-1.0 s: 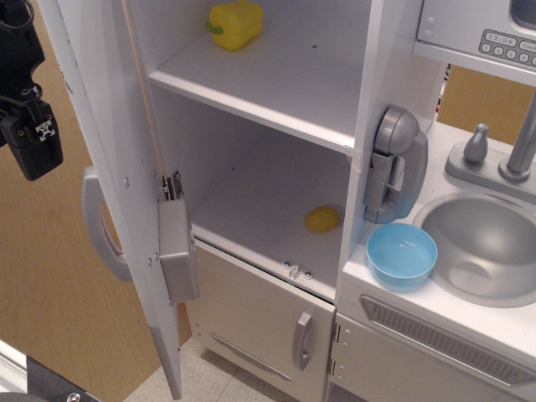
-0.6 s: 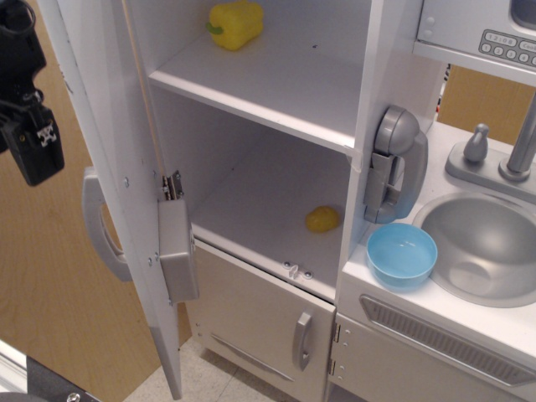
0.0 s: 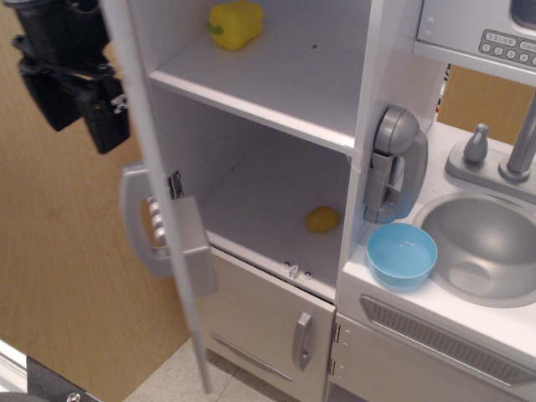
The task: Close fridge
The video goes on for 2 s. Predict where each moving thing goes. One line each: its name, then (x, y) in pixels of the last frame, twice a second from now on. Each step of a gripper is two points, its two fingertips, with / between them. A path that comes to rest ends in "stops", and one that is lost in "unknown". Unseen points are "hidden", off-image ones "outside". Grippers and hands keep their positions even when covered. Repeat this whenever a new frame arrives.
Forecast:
white fridge door: (159, 176) (211, 168) (250, 151) (256, 142) (257, 142)
black gripper: (64, 126)/(107, 149) (109, 110)/(157, 128) (133, 88)/(183, 102) (139, 78)/(189, 90) (139, 73)/(189, 84)

